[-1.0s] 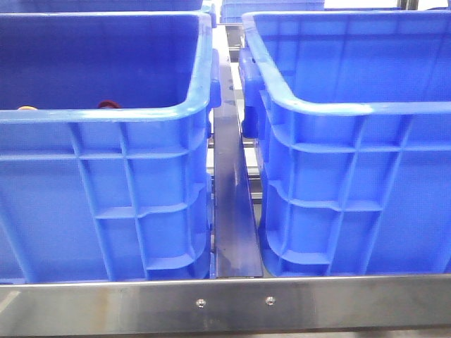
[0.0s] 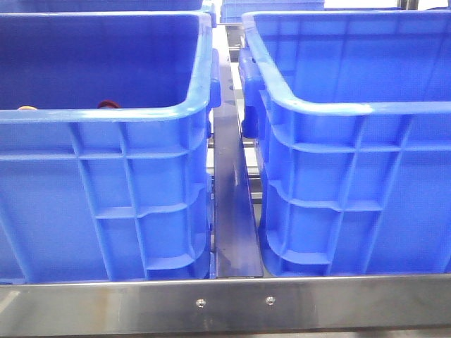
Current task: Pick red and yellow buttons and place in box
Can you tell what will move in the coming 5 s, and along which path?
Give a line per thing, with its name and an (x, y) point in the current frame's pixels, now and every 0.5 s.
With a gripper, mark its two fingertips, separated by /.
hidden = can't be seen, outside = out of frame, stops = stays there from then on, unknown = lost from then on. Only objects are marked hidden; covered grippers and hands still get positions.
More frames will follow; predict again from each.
black robot gripper: outside outside outside outside (24, 34)/(92, 28) (43, 75)/(108, 74) (59, 119)/(121, 120) (60, 138)/(121, 138) (59, 136)/(118, 136) (64, 139)/(116, 139) (71, 151)/(106, 149)

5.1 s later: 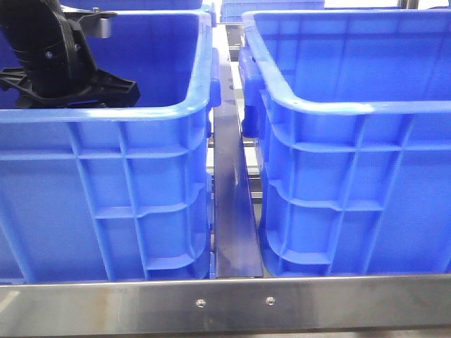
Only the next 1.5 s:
black robot gripper: (73, 153)/(104, 151) (63, 91)/(89, 86) outside outside

